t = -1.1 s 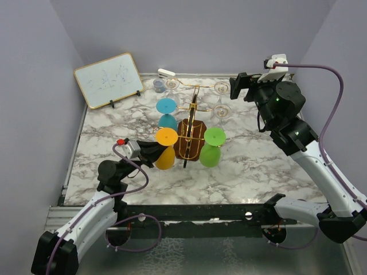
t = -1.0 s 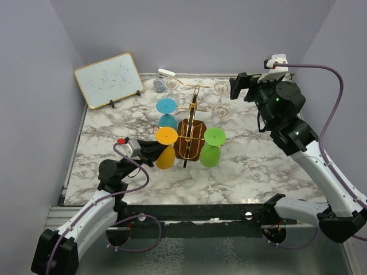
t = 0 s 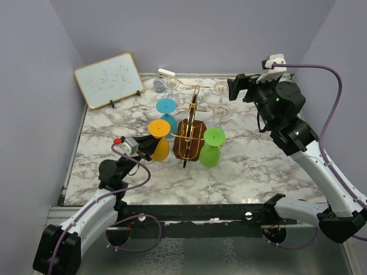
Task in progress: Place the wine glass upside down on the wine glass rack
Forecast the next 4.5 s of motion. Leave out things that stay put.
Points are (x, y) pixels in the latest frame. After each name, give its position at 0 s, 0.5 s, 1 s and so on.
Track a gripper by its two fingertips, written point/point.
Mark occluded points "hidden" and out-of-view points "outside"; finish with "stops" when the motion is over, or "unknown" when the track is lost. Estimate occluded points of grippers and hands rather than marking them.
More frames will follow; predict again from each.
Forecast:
orange wine glass: (159, 142) (157, 144) (156, 147) (163, 151) stops
robot's left gripper: (161, 133)/(162, 134) (158, 134)/(159, 135) (158, 138)/(158, 139) (162, 144)/(165, 148) (160, 141)/(169, 155) (157, 136)/(169, 155) (152, 136)/(166, 155) (136, 132)/(154, 148) (121, 131)/(142, 141) (105, 119)/(127, 123)
robot's right gripper: (229, 79)/(255, 74) (229, 79)/(256, 74) (229, 79)/(255, 74) (229, 80)/(255, 75) (226, 81)/(252, 76) (226, 80)/(252, 76) (226, 81)/(252, 76) (232, 80)/(258, 76) (236, 90)/(260, 92) (246, 102)/(270, 107)

